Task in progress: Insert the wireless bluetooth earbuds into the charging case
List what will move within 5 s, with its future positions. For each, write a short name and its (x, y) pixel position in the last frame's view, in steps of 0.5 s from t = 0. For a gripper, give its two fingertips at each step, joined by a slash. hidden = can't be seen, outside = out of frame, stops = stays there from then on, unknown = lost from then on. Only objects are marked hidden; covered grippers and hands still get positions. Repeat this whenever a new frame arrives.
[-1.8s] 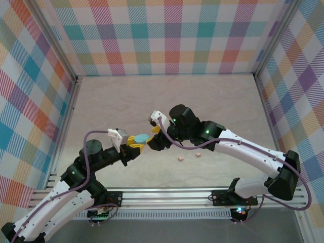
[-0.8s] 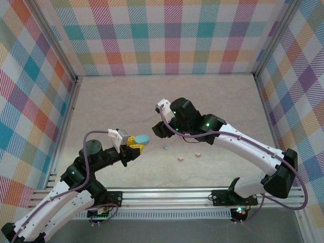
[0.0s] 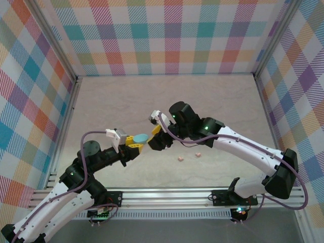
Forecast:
robot's right gripper: (147, 143)/(152, 134) (144, 134)/(150, 126) (146, 132)/(153, 124) (164, 116)/(172, 113) (165, 143)/(171, 142) (161, 146)/(166, 145) (163, 147)/(167, 145) (163, 147)/(166, 146) (167, 137)/(170, 137) (163, 129)/(165, 128) (150, 131)/(152, 130)

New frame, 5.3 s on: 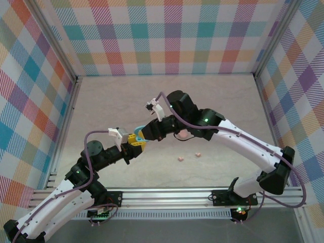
robot's right gripper: (140, 134)/(141, 133) (136, 140)/(138, 138) (135, 140)/(137, 138) (136, 139)/(139, 136) (136, 140)/(139, 137) (136, 140)/(139, 136) (137, 138)/(141, 133) (140, 134)/(144, 129) (152, 119)/(157, 115) (148, 121)/(152, 119) (143, 124)/(147, 122)

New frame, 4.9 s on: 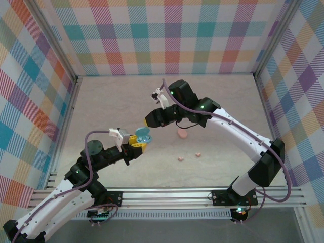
blue charging case: (143, 136) (144, 136) (146, 136) (147, 137) (149, 134) (152, 128) (154, 125) (153, 121) (148, 119) (146, 127) (147, 129)
robot's left gripper: (143, 139)/(146, 143) (143, 139)/(147, 143) (145, 139)/(148, 143) (145, 138)/(148, 142) (146, 134)/(150, 138) (152, 128)/(155, 132) (153, 126)/(156, 130) (146, 126)/(154, 136) (130, 132)/(141, 139) (122, 144)/(134, 145) (123, 142)/(135, 143)
robot's right gripper: (144, 123)/(148, 122) (142, 125)/(146, 124) (143, 130)/(146, 129) (149, 132)/(154, 131) (152, 130)/(157, 133) (149, 126)/(153, 131) (151, 126)/(152, 129) (152, 121)/(154, 124) (145, 120)/(147, 122) (142, 129)/(146, 131) (144, 131)/(149, 131)

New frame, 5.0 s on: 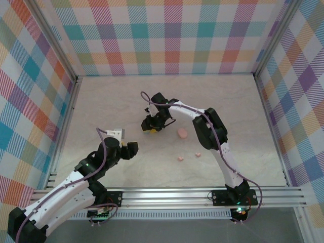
robot's left gripper: (123, 142)/(135, 143) (124, 141)/(135, 142) (125, 141)/(136, 142) (125, 142)/(137, 143) (133, 139)/(144, 140) (135, 138)/(147, 139) (132, 139)/(143, 140) (131, 140)/(143, 141) (131, 139)/(143, 141) (130, 139)/(142, 140) (139, 135)/(149, 133)
robot's right gripper: (144, 131)/(149, 131) (144, 130)/(150, 130) (147, 127)/(155, 126) (150, 117)/(159, 116) (181, 124)/(190, 124) (177, 130)/(186, 129) (176, 135)/(185, 131) (177, 136)/(185, 132) (178, 137)/(185, 133) (180, 137)/(185, 133) (170, 132)/(175, 127)

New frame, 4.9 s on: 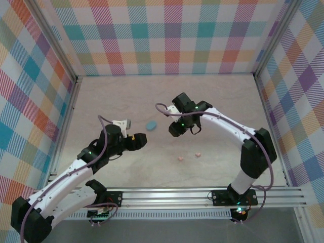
pink charging case: hidden hidden (162, 133) (161, 133) (160, 132) (158, 128) (156, 125) (156, 124) (156, 124) (157, 124) (159, 126)
robot's left gripper: (135, 137)/(146, 137) (152, 133)/(159, 130) (157, 135)/(163, 132) (160, 137)/(164, 134) (162, 136)/(164, 134) (154, 129)/(156, 127) (153, 125)/(154, 123) (153, 125)/(154, 122) (153, 125)/(154, 122) (153, 126)/(154, 123) (139, 122)/(144, 129)
robot's right gripper: (173, 132)/(177, 128) (165, 139)/(167, 132) (163, 141)/(164, 134) (162, 141)/(164, 133) (161, 140)/(164, 129) (168, 133)/(174, 121) (160, 131)/(164, 120) (157, 132)/(160, 121) (156, 131)/(158, 121) (157, 130)/(158, 123) (160, 130)/(160, 123)

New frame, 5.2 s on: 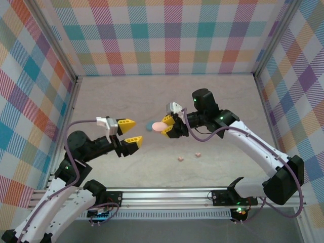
robot's left gripper: (136, 123)/(143, 136) (151, 127)/(155, 140) (154, 126)/(158, 138) (156, 127)/(159, 137) (157, 126)/(160, 136) (158, 128)/(160, 135) (156, 129)/(158, 135) (154, 131)/(156, 136) stops

